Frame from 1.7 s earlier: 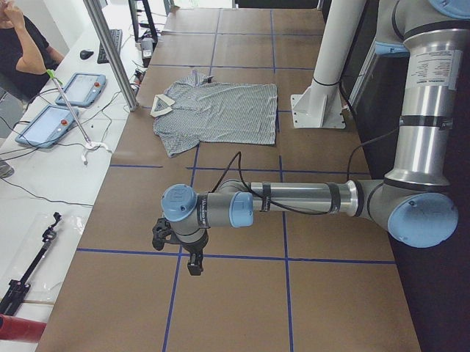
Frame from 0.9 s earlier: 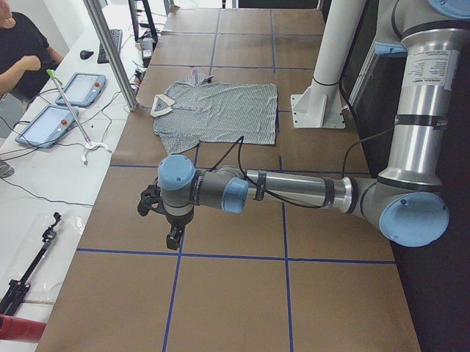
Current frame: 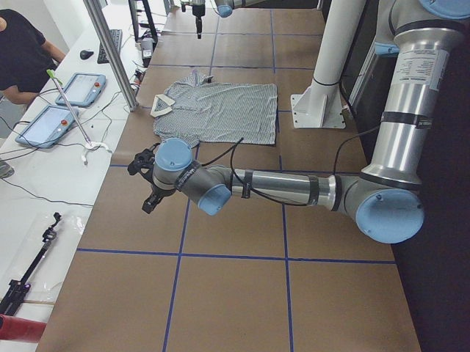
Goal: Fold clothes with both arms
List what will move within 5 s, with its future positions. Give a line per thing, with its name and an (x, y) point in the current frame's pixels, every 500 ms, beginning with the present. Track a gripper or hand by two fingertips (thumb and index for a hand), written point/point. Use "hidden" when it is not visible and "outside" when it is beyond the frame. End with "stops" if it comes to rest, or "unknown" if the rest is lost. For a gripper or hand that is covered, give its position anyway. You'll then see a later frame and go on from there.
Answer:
robot's left gripper: (151, 208)/(169, 188) (154, 187)/(165, 167) (153, 180)/(164, 161) (153, 179)/(164, 160) (153, 179)/(163, 159) (153, 177)/(163, 158) (153, 175)/(164, 155) (153, 175)/(164, 155) (152, 172)/(163, 152) (150, 157)/(159, 139) (171, 147)/(172, 131)
robot's right gripper: (201, 40)/(200, 36) (196, 63)/(196, 57) (195, 73)/(196, 65) (196, 76)/(197, 68) (196, 75)/(196, 71) (196, 74)/(196, 73) (194, 73)/(194, 73) (188, 80)/(188, 80) (184, 90)/(184, 90) (184, 93)/(185, 87) (190, 78)/(193, 70)

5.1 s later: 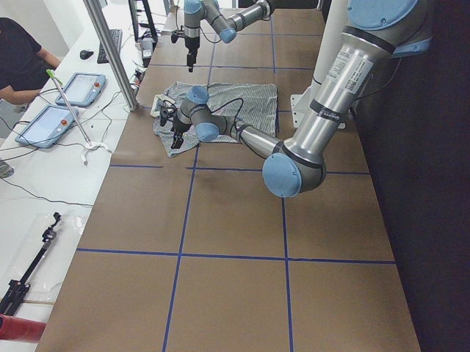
robot's left gripper: (173, 148)/(173, 132) (173, 154)/(173, 141) (174, 158)/(174, 146) (174, 158)/(174, 147) (173, 156)/(173, 150) (174, 147)/(174, 147) (176, 121)/(176, 121) (181, 115)/(181, 114) (183, 113)/(182, 108) (190, 115)/(189, 100) (202, 119)/(203, 104)
robot's right gripper: (191, 74)/(195, 66) (195, 67)/(198, 59) (195, 66)/(198, 59) (195, 66)/(198, 59) (195, 67)/(198, 59) (195, 67)/(199, 59) (196, 66)/(199, 59) (197, 61)/(200, 55) (198, 61)/(201, 55) (201, 62)/(204, 56) (224, 69)/(228, 63)

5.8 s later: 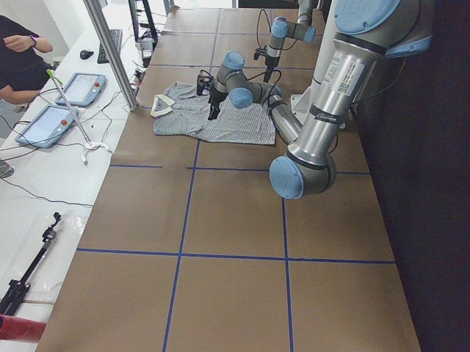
hand on the right: (12, 37)/(4, 40) (3, 25)/(0, 30) (10, 28)/(7, 33) (19, 34)/(15, 39) (28, 39)/(24, 44) (29, 39)/(24, 45) (26, 38)/(22, 44) (16, 35)/(13, 41) (6, 32)/(4, 37) (3, 27)/(1, 33) (1, 23)/(0, 29)
robot's left gripper: (210, 119)/(210, 104) (210, 118)/(210, 102) (210, 117)/(210, 101) (210, 117)/(210, 101) (209, 117)/(210, 102) (214, 121)/(214, 106) (247, 133)/(242, 118) (272, 143)/(265, 131) (279, 147)/(271, 135) (278, 148)/(271, 138) (277, 149)/(271, 139)

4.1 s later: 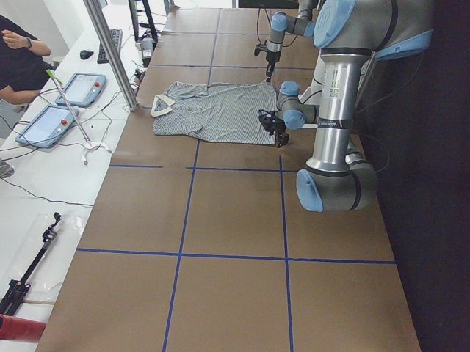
striped polo shirt: (217, 112) (217, 112) (217, 112) (217, 112) (218, 111) (224, 110) (231, 108) (236, 107) (232, 108) (229, 110) (226, 111)
hand on the right: (4, 31)/(2, 37) (2, 26)/(1, 32) (1, 22)/(0, 28) stops
robot's left gripper: (279, 147)/(271, 136) (278, 149)/(271, 138) (277, 148)/(271, 139) (274, 142)/(273, 141) (273, 136)/(273, 136) (274, 128)/(274, 128) (290, 111)/(290, 111) (302, 100)/(302, 100) (291, 95)/(291, 95) (265, 105)/(265, 105) (240, 109)/(240, 109)
robot's right gripper: (269, 82)/(269, 82) (268, 82)/(268, 82) (268, 82)/(268, 82) (268, 82)/(268, 81) (267, 81)/(267, 81) (269, 74)/(270, 74) (281, 62)/(281, 61) (294, 55)/(294, 55) (273, 58)/(273, 58) (247, 61)/(247, 61) (226, 67)/(226, 67)

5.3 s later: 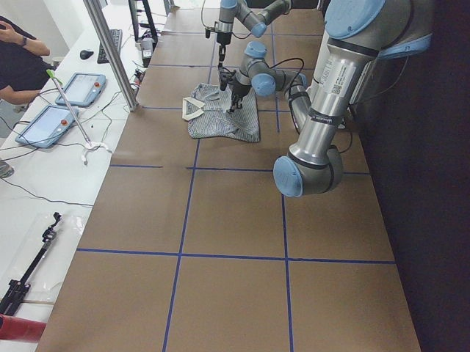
robot's left gripper: (228, 114)/(228, 114) (207, 128)/(207, 127) (196, 130)/(196, 130) (194, 131)/(194, 131) (195, 126)/(195, 126) (194, 132)/(193, 125) (194, 135)/(194, 121) (196, 134)/(194, 120) (198, 131)/(196, 116) stops
robot's right gripper: (218, 69)/(218, 69) (204, 71)/(204, 71) (195, 74)/(195, 74) (193, 75)/(193, 75) (192, 76)/(192, 75) (193, 77)/(194, 74) (199, 75)/(201, 69) (222, 76)/(226, 70) (234, 84)/(238, 77) (238, 88)/(241, 81) (238, 89)/(241, 82)

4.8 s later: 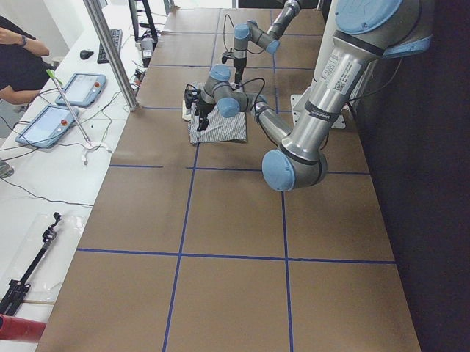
striped polo shirt: (217, 112) (219, 110) (221, 108) (226, 104) (248, 96) (252, 96) stops
robot's left gripper: (199, 131)/(197, 117) (200, 134)/(197, 120) (200, 133)/(198, 119) (203, 132)/(200, 117) (207, 130)/(204, 115) (215, 125)/(212, 111) (243, 121)/(238, 108) (256, 126)/(248, 114) (261, 131)/(253, 119) (263, 130)/(256, 119) (263, 127)/(259, 121)
robot's right gripper: (238, 89)/(241, 81) (239, 88)/(240, 85) (241, 84)/(241, 83) (258, 75)/(258, 75) (285, 76)/(285, 76) (290, 77)/(291, 72) (268, 72)/(270, 65) (255, 68)/(257, 61) stops

